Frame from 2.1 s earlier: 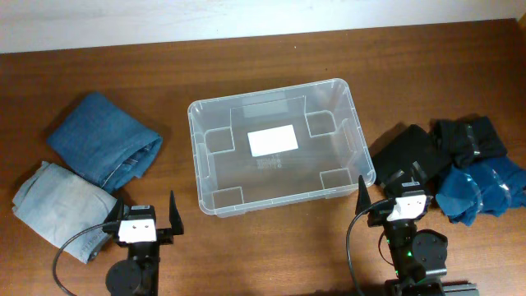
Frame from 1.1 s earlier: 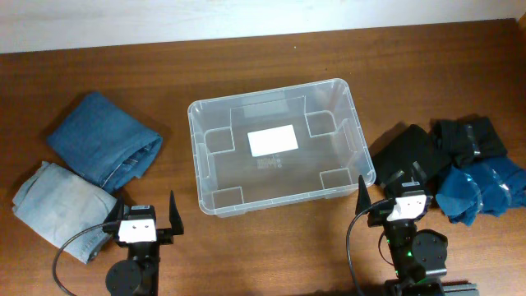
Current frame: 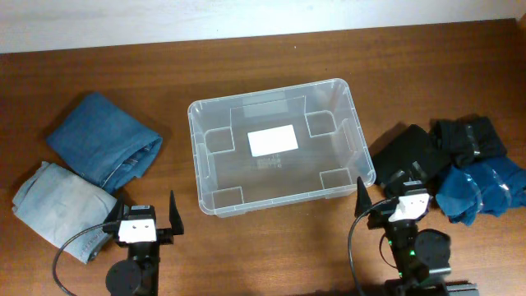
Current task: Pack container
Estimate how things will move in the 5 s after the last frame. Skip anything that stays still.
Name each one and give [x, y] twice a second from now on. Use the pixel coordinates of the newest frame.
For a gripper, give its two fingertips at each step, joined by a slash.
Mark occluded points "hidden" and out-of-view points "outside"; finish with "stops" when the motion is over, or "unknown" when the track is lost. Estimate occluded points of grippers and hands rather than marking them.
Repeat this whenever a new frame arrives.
clear plastic bin: [280, 146] [280, 146] [275, 147] [266, 149] stops
blue taped cloth bundle: [482, 189] [482, 189] [482, 189] [482, 189] [481, 189] [480, 188] [479, 174] [449, 124] [297, 122] [227, 151] [228, 154]
right gripper: [359, 177]/[410, 165] [370, 166]/[370, 148] [376, 155]/[377, 142] [393, 155]/[395, 145] [460, 166]/[465, 154] [478, 203]/[484, 194] [472, 188]/[475, 182] [441, 148]/[442, 140] [300, 144]/[300, 137] [240, 159]/[240, 149] [296, 160]/[296, 144]

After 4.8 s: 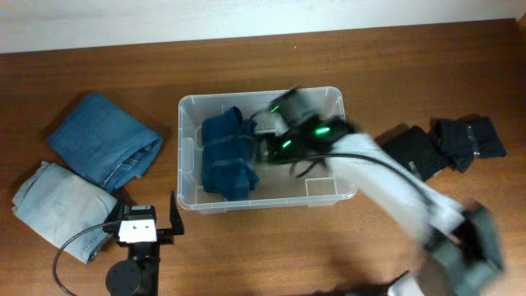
large black taped cloth bundle: [401, 163] [401, 163] [398, 163] [379, 155] [312, 133] [290, 160] stops
small black taped cloth bundle: [468, 142] [468, 142] [468, 142] [468, 142] [468, 142] [468, 142] [468, 142] [449, 140] [370, 117] [300, 108] [268, 144]
right gripper: [256, 156]/[255, 140] [356, 165]/[357, 150] [409, 165]/[411, 156] [393, 158]/[394, 150] [315, 146]/[315, 138] [316, 154]/[315, 146] [425, 143]/[429, 130] [454, 141]/[457, 134] [379, 133]/[380, 125] [309, 131]/[308, 123] [269, 149]/[264, 142]

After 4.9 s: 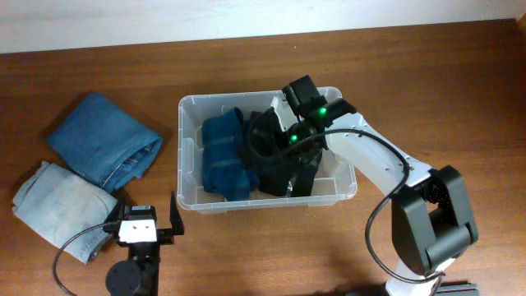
folded light blue jeans: [71, 211] [71, 211] [71, 211] [71, 211] [71, 211] [71, 210] [72, 209] [76, 206] [62, 166] [266, 90] [302, 146]
left gripper: [122, 195]/[172, 191] [122, 195]/[172, 191] [112, 202]/[164, 197] [95, 196]/[102, 203] [77, 204]/[68, 216] [64, 219]/[57, 226] [68, 218]/[61, 223] [70, 218]/[65, 223] [54, 170]/[49, 179] [257, 102]/[251, 115] [310, 145]/[306, 151]
right gripper: [270, 150]/[265, 144] [268, 145]/[260, 133] [260, 156]/[251, 146] [411, 131]/[404, 122] [454, 123]/[448, 116] [448, 123]/[441, 117] stops

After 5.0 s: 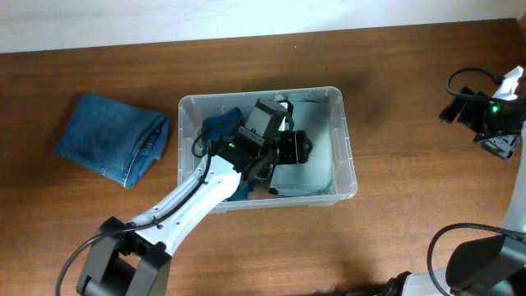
folded dark blue jeans: [113, 138] [113, 138] [124, 120] [137, 97] [162, 89] [234, 138] [238, 149] [234, 149] stops
left gripper: [310, 145]/[306, 151] [146, 112]/[137, 127] [127, 104]/[118, 120] [143, 104]/[137, 117] [167, 111]/[162, 122] [218, 150]/[215, 156] [215, 146]/[209, 154] [234, 114]/[227, 124] [220, 98]/[215, 111] [190, 90]/[186, 104] [149, 104]/[141, 116]
right gripper: [448, 123]/[441, 117] [448, 123]/[441, 117] [448, 123]/[441, 117] [448, 123]/[441, 117] [448, 123]/[440, 117] [446, 123]/[438, 117] [445, 123]/[437, 117] [442, 122]/[434, 115] [414, 117]/[410, 105] [378, 111]/[377, 94] [347, 114]/[347, 95]

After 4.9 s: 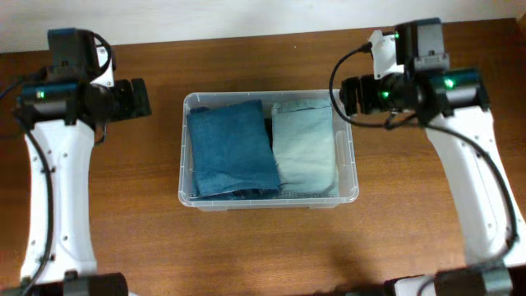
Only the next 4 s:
left gripper: [148, 95]/[140, 105] [152, 140]/[148, 157] [156, 185]/[156, 209] [159, 230]/[164, 261] [159, 230]/[164, 261] [159, 230]/[164, 261] [131, 215]/[163, 224] [120, 195]/[171, 192] [130, 190]/[180, 192]
right gripper: [345, 109]/[342, 89] [354, 136]/[370, 120] [362, 163]/[397, 151] [371, 191]/[425, 183] [361, 176]/[412, 168] stops

